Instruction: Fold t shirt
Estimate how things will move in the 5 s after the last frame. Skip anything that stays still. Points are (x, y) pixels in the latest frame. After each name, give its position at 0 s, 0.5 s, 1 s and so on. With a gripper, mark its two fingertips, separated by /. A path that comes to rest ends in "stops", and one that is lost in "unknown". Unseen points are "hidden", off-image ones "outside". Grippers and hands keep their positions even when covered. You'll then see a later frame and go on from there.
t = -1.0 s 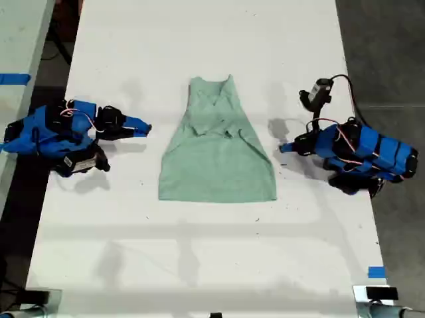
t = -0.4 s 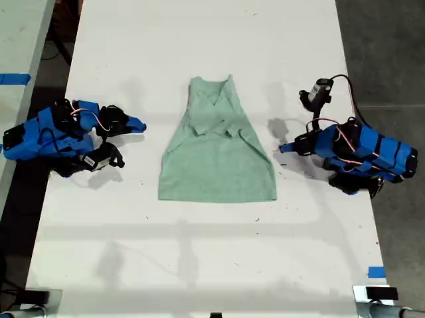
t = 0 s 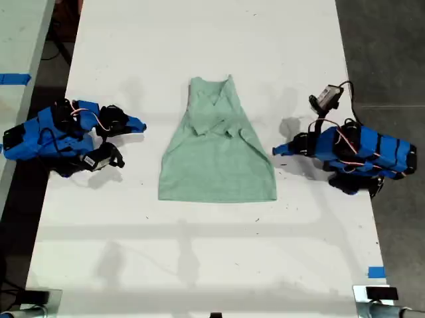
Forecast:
robot's right gripper: (281, 154)/(276, 152) (288, 167)/(272, 164) (285, 176)/(272, 175) (277, 172)/(276, 172) (231, 170)/(230, 170) (225, 174)/(208, 177) (278, 161)/(276, 161) (285, 171)/(284, 171) stops

